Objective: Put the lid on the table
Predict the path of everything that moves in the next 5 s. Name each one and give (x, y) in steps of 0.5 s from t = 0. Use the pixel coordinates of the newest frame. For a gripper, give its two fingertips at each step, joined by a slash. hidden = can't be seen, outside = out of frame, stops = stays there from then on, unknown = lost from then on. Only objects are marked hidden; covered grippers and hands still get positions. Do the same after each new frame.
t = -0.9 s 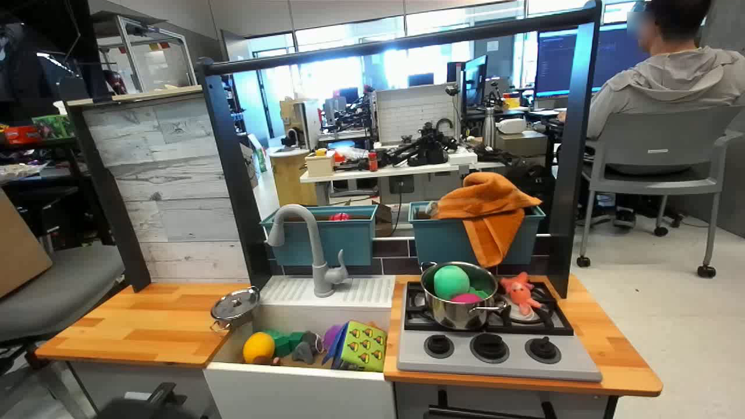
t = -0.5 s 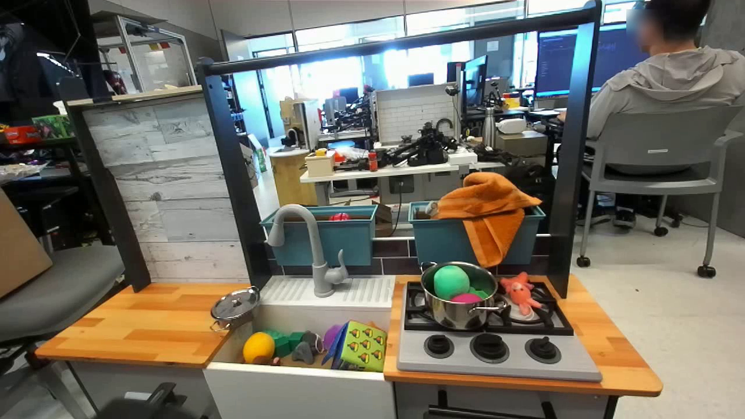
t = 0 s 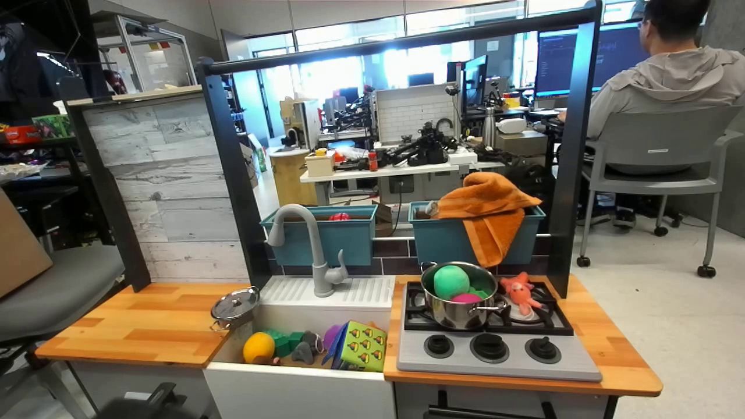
small steel lid: (235, 304) (235, 304) (235, 304) (235, 304) (235, 304) (233, 303) (232, 303) (228, 304) (224, 304) (217, 304) (195, 310)
small steel pot: (236, 312) (236, 312) (236, 312) (236, 312) (236, 312) (235, 311) (234, 311) (230, 312) (228, 312) (224, 312) (219, 313)
gripper: outside (126, 180)/(67, 183) (220, 207)/(177, 206) (251, 257)/(214, 252) (254, 292)/(218, 286) (256, 296)/(229, 290) (246, 298)/(238, 296) (239, 297)/(238, 297) (236, 299)/(235, 299) (240, 303)/(227, 299) (236, 309)/(206, 300)

